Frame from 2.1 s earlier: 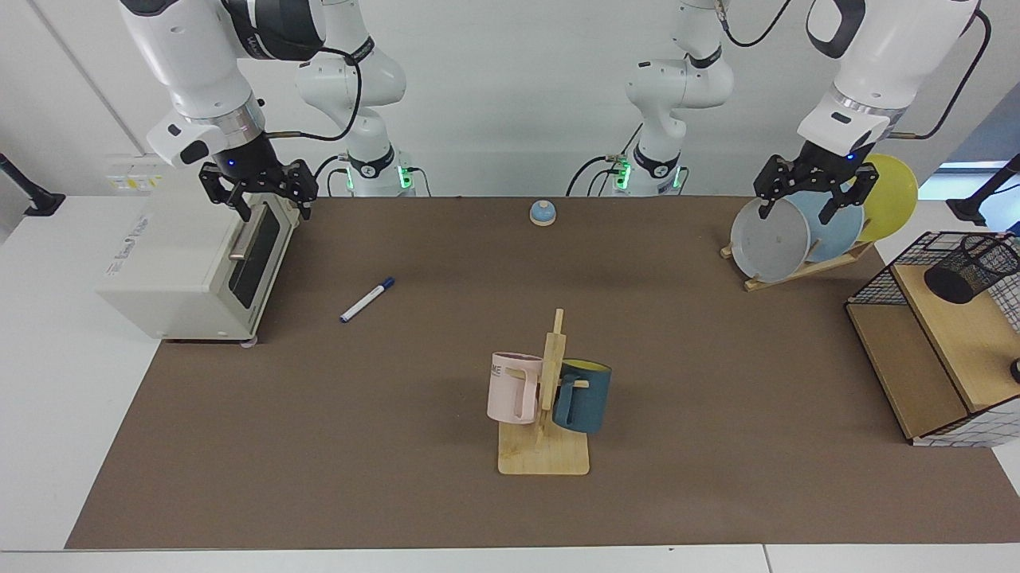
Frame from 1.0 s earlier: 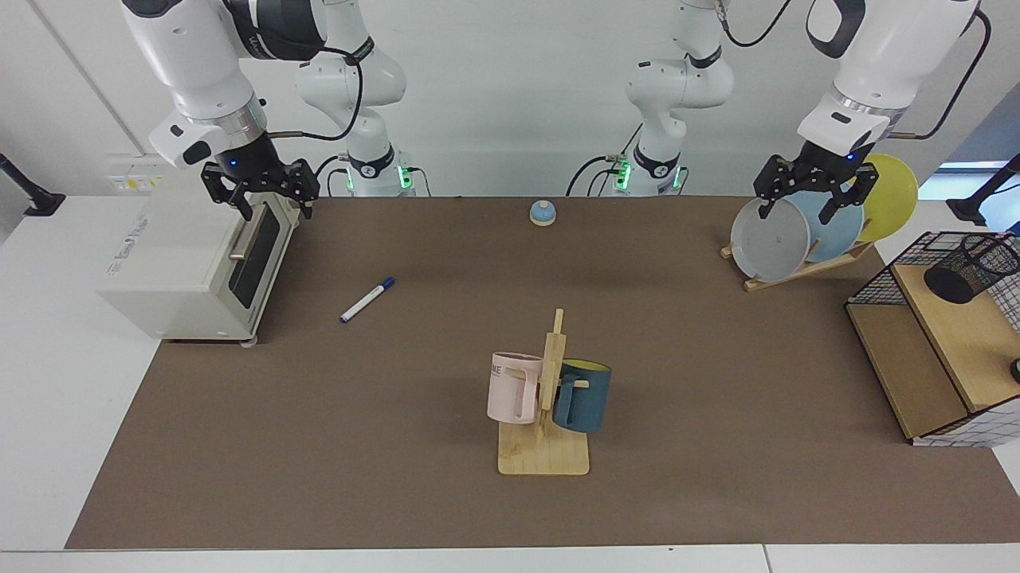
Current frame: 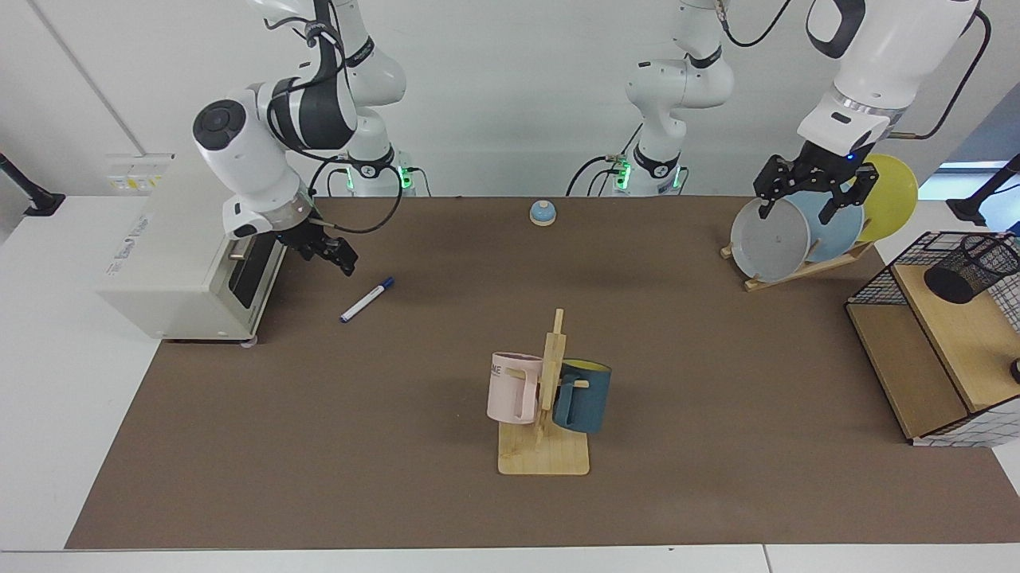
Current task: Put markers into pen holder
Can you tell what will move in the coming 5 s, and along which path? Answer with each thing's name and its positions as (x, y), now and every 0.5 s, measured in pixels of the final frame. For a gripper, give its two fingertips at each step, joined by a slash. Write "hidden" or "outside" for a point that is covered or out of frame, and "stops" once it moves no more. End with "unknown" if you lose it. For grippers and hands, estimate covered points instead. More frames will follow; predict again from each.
white marker with blue cap: (367, 299) (367, 299) (367, 299) (367, 299) (368, 300) (374, 301) (400, 289) (451, 261) (535, 249) (572, 241) (605, 236)
robot's left gripper: (764, 216)/(821, 221) (764, 216)/(821, 221) (764, 216)/(821, 221) (764, 216)/(821, 221) (773, 217)/(830, 220) (771, 204)/(826, 207) (748, 218)/(802, 228) (712, 209)/(757, 237) (694, 203)/(723, 242) (665, 203)/(681, 242) (621, 199)/(630, 234)
robot's right gripper: (313, 259)/(350, 273) (335, 273)/(361, 299) (343, 290)/(366, 317) (345, 296)/(368, 323) (352, 309)/(362, 321) (352, 312)/(357, 317) (378, 301)/(382, 307) (433, 272)/(436, 278) (519, 257)/(521, 264) (548, 249)/(549, 256) (589, 240)/(590, 247)

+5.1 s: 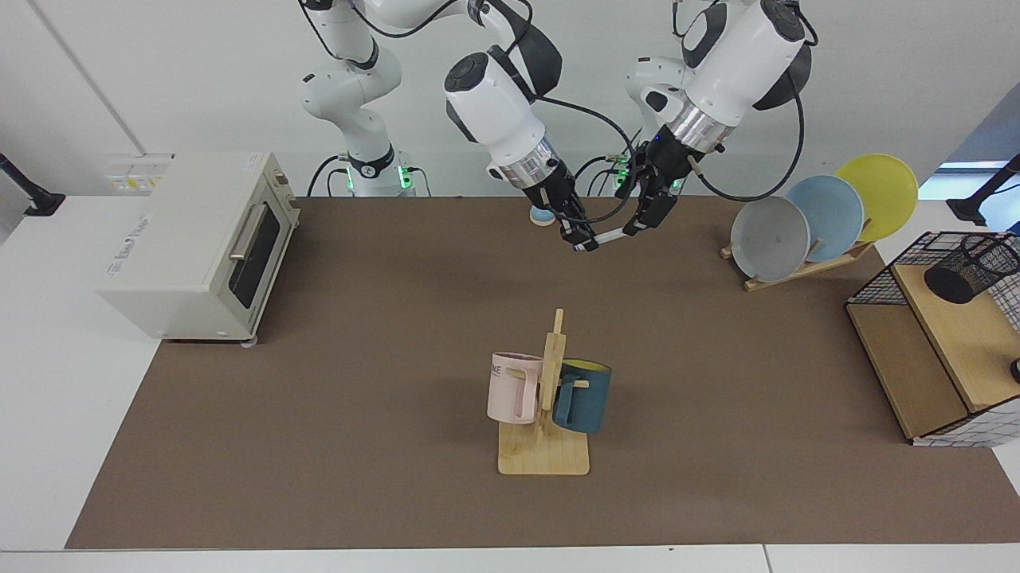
white marker with blue cap: (610, 236) (612, 237) (615, 236) (625, 237) (704, 245) (826, 240) (924, 228) (995, 232) hidden hidden hidden
robot's left gripper: (618, 200)/(626, 233) (619, 207)/(624, 237) (631, 228)/(633, 238) (634, 231)/(636, 238) (730, 243)/(734, 250) (853, 223)/(860, 230) (959, 199)/(969, 205) outside outside outside outside
robot's right gripper: (592, 242)/(593, 248) (592, 244)/(593, 251) (592, 243)/(593, 249) (593, 241)/(595, 248) (523, 234)/(540, 260) (390, 239)/(430, 256) (300, 245)/(353, 242) (258, 221)/(315, 218) (255, 214)/(312, 210) stops

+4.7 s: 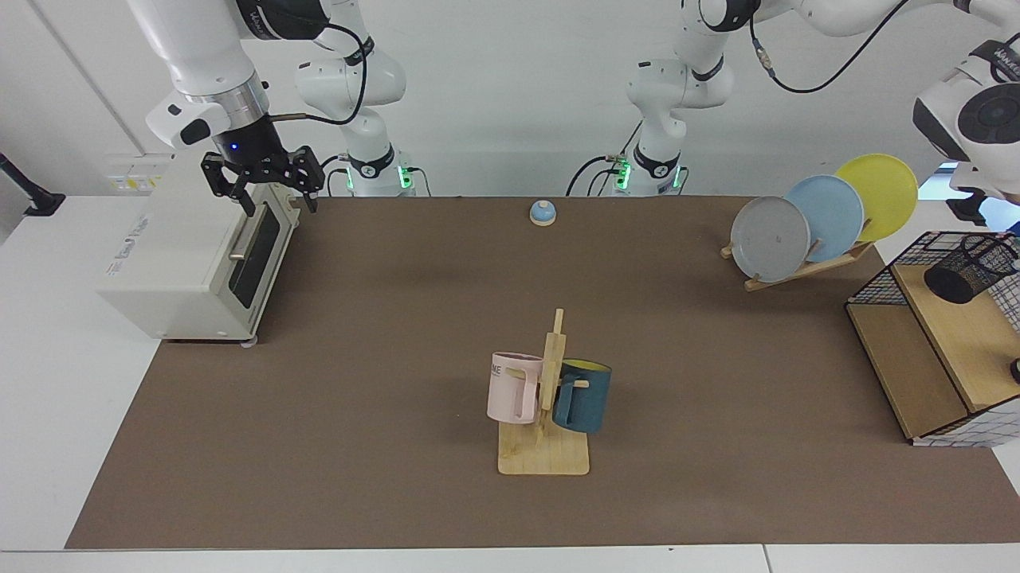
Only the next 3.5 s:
robot's left gripper: outside outside (941, 220)/(983, 261) (825, 255)/(878, 282) (761, 276)/(816, 288) (757, 227)/(814, 231) (756, 221)/(812, 224) (765, 238)/(821, 242)

